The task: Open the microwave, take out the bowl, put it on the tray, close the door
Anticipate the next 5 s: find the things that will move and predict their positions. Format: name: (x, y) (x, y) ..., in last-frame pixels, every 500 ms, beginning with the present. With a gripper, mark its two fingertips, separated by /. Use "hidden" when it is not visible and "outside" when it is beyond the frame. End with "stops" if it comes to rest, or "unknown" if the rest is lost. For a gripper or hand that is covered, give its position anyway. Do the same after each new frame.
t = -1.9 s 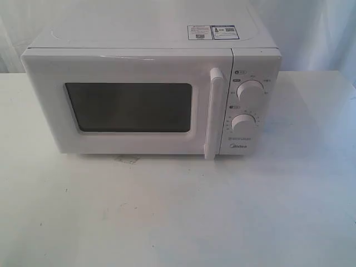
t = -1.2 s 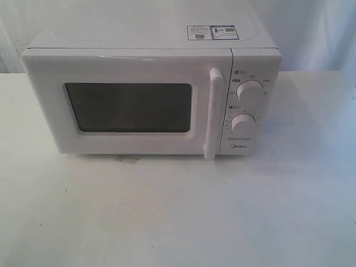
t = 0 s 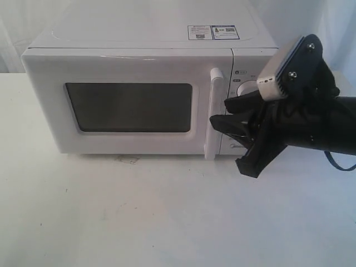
right gripper: (211, 121)/(226, 104) (220, 109)/(238, 91) (213, 106)/(229, 90) (214, 104)/(229, 90) (207, 104)/(224, 90) (202, 104)/(220, 90) (201, 104)/(220, 90) (200, 100)/(219, 89) (202, 99)/(220, 91) (205, 100)/(220, 93) (207, 102)/(220, 95)

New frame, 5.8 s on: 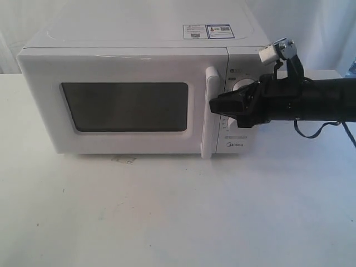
white microwave door: (123, 102) (124, 102) (125, 102) (125, 102) (125, 102) (125, 102) (125, 102) (122, 109) (117, 121) (115, 130) (113, 138)
right gripper: (211, 105)/(219, 99) (201, 108)/(211, 99) (192, 110)/(203, 99) (184, 111)/(197, 98) (183, 111)/(198, 98) (188, 115)/(199, 99) (191, 118)/(199, 101) (188, 122)/(199, 110) (176, 139)/(188, 131) (198, 143)/(210, 133) (230, 141)/(241, 131)

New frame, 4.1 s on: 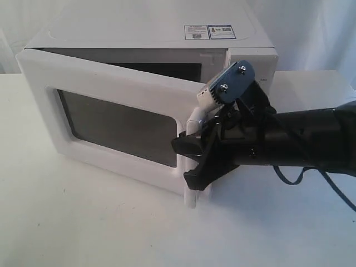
white microwave door: (116, 123) (114, 132) (113, 140) (103, 148) (91, 157) (56, 162) (33, 163) stops
right gripper: (173, 145)/(185, 136) (205, 143)/(216, 133) (236, 141)/(247, 130) (204, 153)/(212, 144) (155, 169)/(162, 161) (87, 183)/(93, 176) (50, 185)/(61, 176) (100, 145)/(134, 124) (142, 115)/(173, 90) (148, 105)/(169, 85) (152, 95)/(172, 78)

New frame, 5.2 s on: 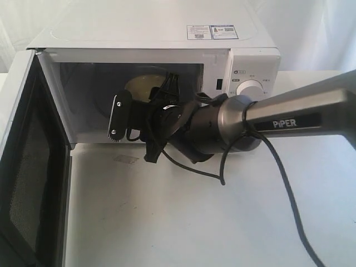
cream bowl: (151, 95) (151, 95) (152, 95) (152, 98) (152, 101) (152, 111) (148, 146) (235, 161) (279, 163) (292, 168) (269, 171)
right gripper: (154, 91)/(173, 76) (154, 88)/(171, 74) (152, 88)/(169, 74) (154, 90)/(167, 77) (157, 92)/(167, 82) (160, 101)/(168, 92) (167, 136)/(175, 128) (231, 148)/(239, 141) (264, 150)/(271, 144) (271, 156)/(278, 150) (252, 159)/(259, 153)

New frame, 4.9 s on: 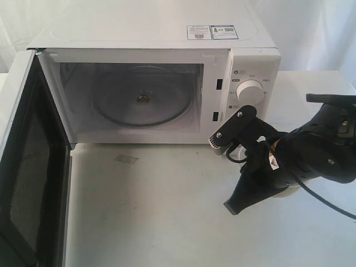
cream bowl: (273, 171) (255, 171) (252, 176) stops
right gripper: (255, 159)/(262, 153) (240, 159)/(246, 154) (237, 164)/(244, 158) (235, 168)/(247, 160) (230, 175)/(253, 159) (223, 178)/(246, 160) (213, 190)/(233, 173) (190, 205)/(205, 193) (182, 208)/(192, 200) stops

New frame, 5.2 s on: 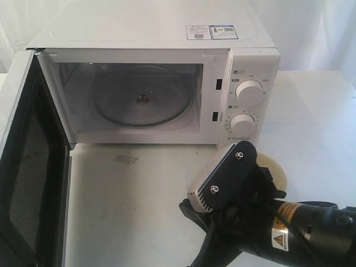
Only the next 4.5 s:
white microwave door: (31, 162) (68, 164) (88, 160) (103, 148) (123, 124) (127, 108) stops
left gripper: outside (28, 154)/(28, 145) (40, 138)/(39, 129) (73, 107)/(72, 99) (105, 85)/(105, 78) (115, 78)/(115, 71) (115, 86)/(115, 79) (112, 99)/(112, 92) (104, 113)/(104, 106) (104, 117)/(105, 109)
right gripper: (181, 206)/(189, 200) (191, 189)/(196, 181) (231, 190)/(235, 180) (249, 197)/(253, 186) (248, 197)/(252, 186) (247, 198)/(251, 186) (191, 203)/(196, 191) (148, 188)/(154, 177) (157, 130)/(163, 125) (180, 104)/(186, 102)

